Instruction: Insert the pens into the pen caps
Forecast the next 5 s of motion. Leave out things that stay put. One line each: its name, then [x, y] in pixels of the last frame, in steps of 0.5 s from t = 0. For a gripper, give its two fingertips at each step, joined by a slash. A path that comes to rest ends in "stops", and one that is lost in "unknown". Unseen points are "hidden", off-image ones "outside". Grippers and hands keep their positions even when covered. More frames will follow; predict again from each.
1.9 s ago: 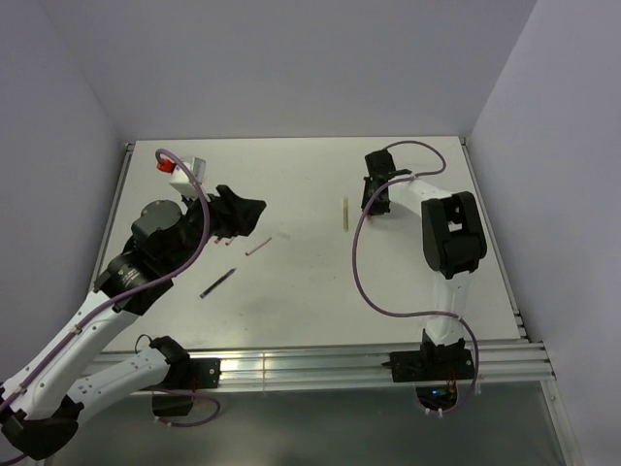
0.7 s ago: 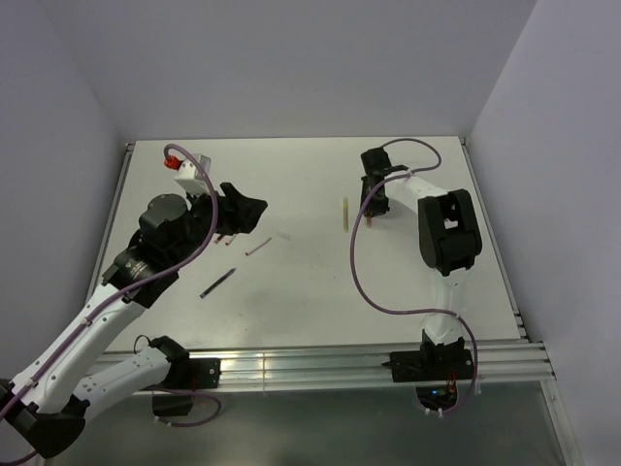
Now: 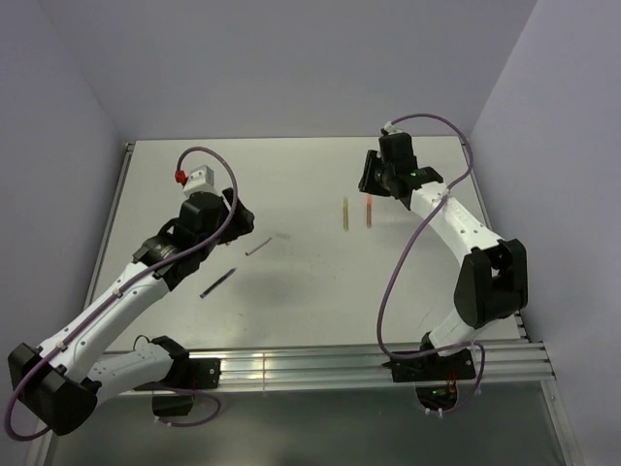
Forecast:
dark purple pen: [217, 283] [217, 283] [217, 283] [217, 283] [217, 283] [217, 283] [217, 283] [217, 283] [221, 284] [227, 285] [232, 285]
robot's left gripper: [229, 222]/[251, 214] [215, 270]/[238, 258] [211, 274]/[233, 262] [213, 276]/[234, 266] [214, 277]/[234, 268] [216, 278]/[236, 269] [217, 277]/[236, 268] [219, 274]/[235, 267] [224, 270]/[233, 266] [231, 267]/[235, 265] [229, 271]/[240, 266]
robot's right gripper: [360, 186]/[368, 188] [347, 195]/[356, 196] [345, 195]/[354, 196] stops

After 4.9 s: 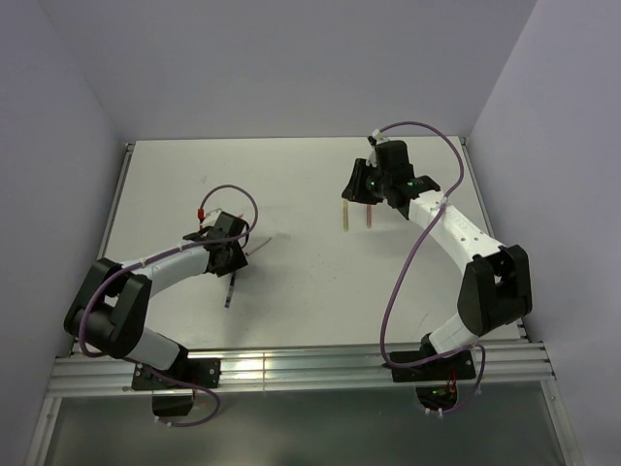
dark purple pen: [232, 285] [232, 285] [232, 285] [232, 285] [232, 285] [235, 284] [245, 258] [254, 236] [263, 229] [275, 225] [278, 222]
robot's left gripper: [230, 269]/[240, 264] [226, 279]/[236, 275] [228, 280]/[235, 278] [230, 279]/[232, 279] [230, 279]/[232, 279] [232, 277]/[234, 276] [241, 249]/[243, 248] [249, 224]/[251, 223] [258, 218]/[260, 217] [272, 214]/[273, 213] [273, 213]/[276, 211]
robot's right gripper: [342, 195]/[349, 196] [342, 196]/[349, 197] [341, 196]/[347, 197] [340, 197]/[346, 197] [339, 197]/[345, 198] [327, 197]/[333, 198] [289, 214]/[295, 212] [269, 231]/[278, 228] [262, 238]/[271, 235] [263, 236]/[270, 234] [269, 233]/[270, 232]

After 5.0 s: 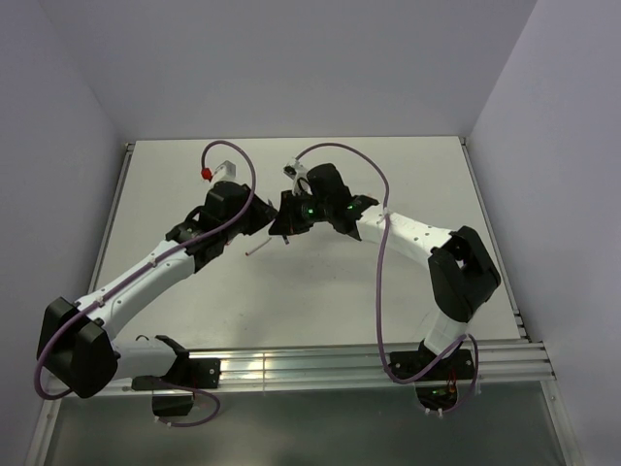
dark purple pen: [278, 221] [281, 218] [293, 208] [311, 197] [319, 195] [328, 191] stops
robot's left gripper: [272, 213]/[276, 211] [261, 213]/[270, 207] [246, 216]/[257, 208] [253, 234]/[261, 226] [275, 228]/[282, 221] [279, 231]/[286, 223] [276, 234]/[282, 226] [277, 236]/[284, 228] [280, 236]/[285, 228] stops
robot's right gripper: [269, 233]/[270, 232] [272, 228]/[273, 228] [280, 221]/[281, 220] [304, 203]/[305, 203] [310, 204]/[311, 204] [319, 198]/[320, 198] stops

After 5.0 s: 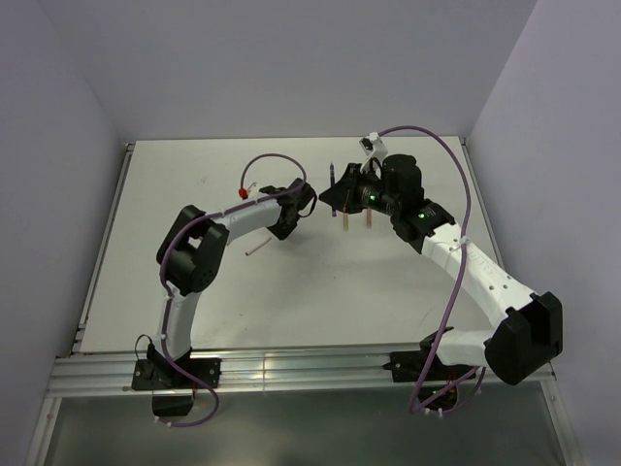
dark purple pen: [333, 189] [333, 189] [331, 191] [328, 195] [328, 203] [328, 209] stops
robot's left gripper: [282, 234]/[283, 233] [281, 241]/[283, 240] [273, 253]/[275, 252] [275, 251]/[277, 250] [266, 260]/[268, 259] [260, 272]/[262, 271] [259, 273]/[263, 271] [254, 276]/[261, 272] [255, 271]/[263, 268] [257, 271]/[264, 268] [261, 272]/[264, 271]
robot's right gripper: [321, 196]/[322, 196] [320, 196]/[322, 196] [319, 198]/[320, 198] [317, 202]/[318, 202] [318, 215]/[319, 215] stops

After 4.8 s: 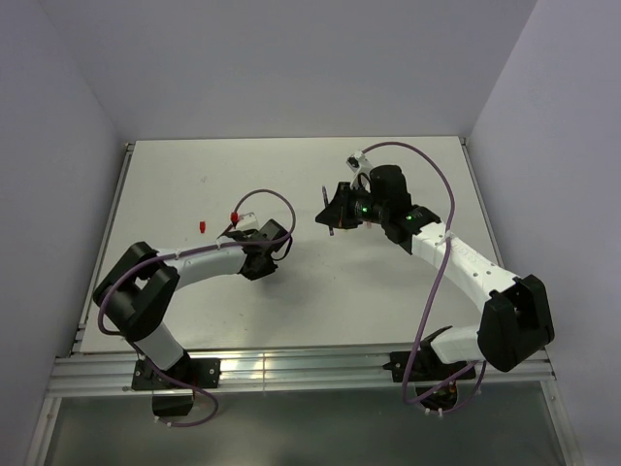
dark purple pen: [328, 211] [327, 211] [327, 211] [324, 213] [306, 218] [287, 225] [280, 230] [279, 230] [279, 228] stops
clear pen cap: hidden hidden hidden [274, 241] [269, 220] [263, 197] [264, 189] [266, 191] [267, 193] stops
robot's left gripper: [259, 272]/[264, 270] [263, 271]/[265, 270] [267, 272]/[270, 271] [273, 252]/[276, 251] [264, 208]/[266, 206] [258, 189]/[260, 188] [261, 185]/[262, 185] [264, 187]/[265, 186] [266, 188]/[267, 188] stops
robot's right gripper: [316, 219]/[317, 219] [316, 219]/[317, 219] [316, 219]/[317, 219] [316, 219]/[317, 219] [296, 233]/[297, 232] [272, 238]/[273, 237] [269, 243]/[270, 242] [270, 243]/[270, 242] [270, 241]/[271, 240] stops

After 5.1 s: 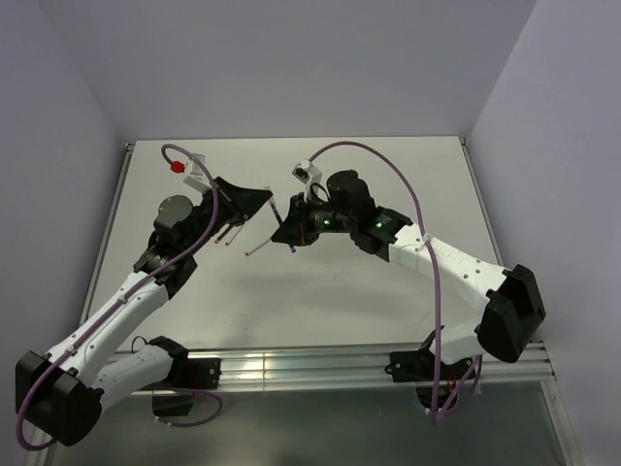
robot's left gripper: [269, 193]/[270, 192] [271, 193]/[272, 192] [270, 196]/[271, 195] [272, 198]/[273, 198] [272, 199]/[273, 198] [272, 200]/[274, 199] [271, 200]/[273, 200] [271, 202]/[272, 202] [269, 204]/[270, 204] [269, 205]/[270, 206] [269, 208]/[269, 209]

